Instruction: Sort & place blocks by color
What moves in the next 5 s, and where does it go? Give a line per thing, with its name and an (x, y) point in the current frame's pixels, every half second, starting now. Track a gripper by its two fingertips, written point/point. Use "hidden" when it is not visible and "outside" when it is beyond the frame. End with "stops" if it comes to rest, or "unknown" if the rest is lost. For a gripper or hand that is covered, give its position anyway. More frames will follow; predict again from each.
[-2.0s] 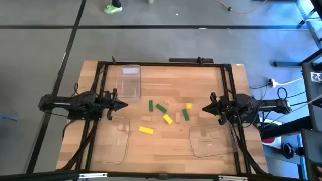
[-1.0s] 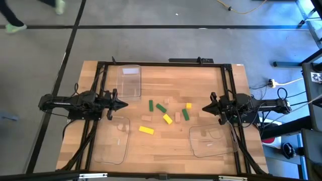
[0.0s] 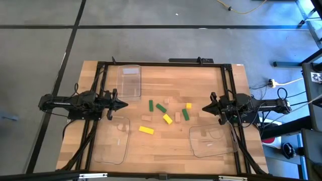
robot's left gripper: (128, 105)/(128, 105) (128, 105)/(128, 105) (128, 105)/(128, 105) (128, 105)/(128, 105) (128, 105)/(128, 105) (128, 105)/(128, 105) (128, 105)/(128, 105) (128, 105)/(128, 105) (127, 104)/(127, 104) (127, 94)/(127, 96) (143, 109)/(143, 116)

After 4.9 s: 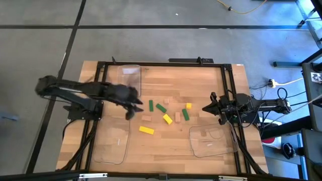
plain wooden rectangular block: (146, 118) hidden hidden hidden hidden hidden hidden (149, 96) (149, 95) (149, 95) (150, 93)
robot's left gripper: (143, 106)/(144, 112) (148, 122)/(146, 129) (151, 113)/(150, 120) (149, 115)/(148, 121) (147, 116)/(145, 122) (147, 114)/(146, 117) (156, 93)/(157, 97) (153, 94)/(153, 98) (153, 93)/(153, 97) (153, 93)/(153, 97) (153, 91)/(153, 94)
robot's right gripper: (202, 110)/(202, 109) (202, 110)/(202, 109) (202, 110)/(202, 109) (202, 110)/(202, 109) (202, 110)/(202, 109) (202, 110)/(202, 109) (202, 110)/(202, 109) (202, 110)/(202, 109) (203, 109)/(203, 109) (224, 87)/(224, 87) (200, 94)/(200, 93)

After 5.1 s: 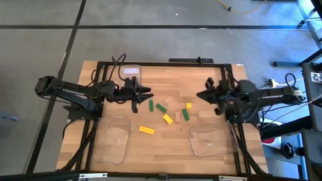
plain wooden rectangular block: (150, 93) (150, 93) (151, 91) (156, 96) (158, 96) (159, 97) (162, 97) (168, 97) (175, 98) (182, 101) (190, 110)
robot's left gripper: (153, 90)/(153, 94) (153, 90)/(154, 94) (155, 89)/(156, 93) (160, 95)/(160, 98) (163, 94)/(163, 98) (163, 94)/(163, 98) (163, 93)/(163, 99) (151, 94)/(151, 100) (146, 93)/(146, 99) (146, 90)/(147, 96) (145, 87)/(147, 93)
robot's right gripper: (196, 95)/(196, 94) (176, 98)/(176, 98) (160, 105)/(160, 96) (157, 104)/(158, 95) (157, 105)/(157, 97) (157, 103)/(157, 98) (157, 103)/(157, 99) (165, 103)/(165, 99) (173, 103)/(173, 99) (176, 104)/(176, 100) (201, 136)/(200, 131)

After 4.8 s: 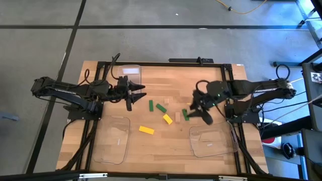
plain wooden rectangular block: (190, 110) hidden hidden hidden hidden (209, 136) stops
robot's left gripper: (145, 87)/(147, 93) (145, 85)/(146, 91) (144, 83)/(146, 89) (144, 83)/(146, 89) (144, 84)/(146, 90) (143, 86)/(144, 92) (139, 85)/(139, 91) stops
robot's right gripper: (188, 118)/(186, 114) (209, 150)/(209, 146) (208, 142)/(212, 140) (209, 140)/(213, 138) (208, 141)/(215, 138) (201, 148)/(204, 141) (177, 106)/(178, 96) (177, 105)/(177, 95) (191, 108)/(193, 98) (189, 111)/(188, 102) (189, 111)/(188, 102)

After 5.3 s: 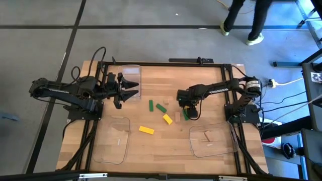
small yellow cube: (189, 106) (189, 106) (189, 106) (188, 105) hidden hidden hidden hidden (182, 98) stops
robot's left gripper: (139, 84)/(139, 91) (139, 84)/(139, 91) (139, 84)/(139, 91) (139, 84)/(139, 91) (139, 84)/(139, 91) (139, 84)/(139, 91) (139, 84)/(139, 91) (139, 84)/(139, 91) (143, 86)/(144, 93) (149, 90)/(149, 97) (149, 90)/(149, 97)
robot's right gripper: (189, 110)/(189, 104) (190, 110)/(190, 106) (189, 111)/(190, 105) (188, 111)/(189, 105) (186, 110)/(188, 104) (187, 110)/(188, 104) (187, 109)/(188, 105) (187, 110)/(188, 107) (179, 101)/(179, 97) stops

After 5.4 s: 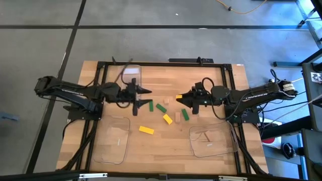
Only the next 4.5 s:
small yellow cube: (179, 98) (172, 99) (165, 101) (165, 102) (162, 103) (145, 98) (138, 97) (137, 98) (137, 100) (126, 116)
robot's left gripper: (152, 93)/(153, 100) (167, 96)/(167, 104) (169, 96)/(169, 105) (169, 99)/(169, 104) (165, 99)/(165, 104) (147, 94)/(148, 98) (141, 97)/(141, 100) (141, 97)/(141, 101) (141, 99)/(141, 103) (128, 116)/(127, 120)
robot's right gripper: (176, 99)/(177, 97) (169, 98)/(168, 98) (162, 101)/(162, 100) (163, 101)/(162, 100) (165, 101)/(164, 100) (180, 96)/(181, 91) (184, 101)/(183, 90) stops

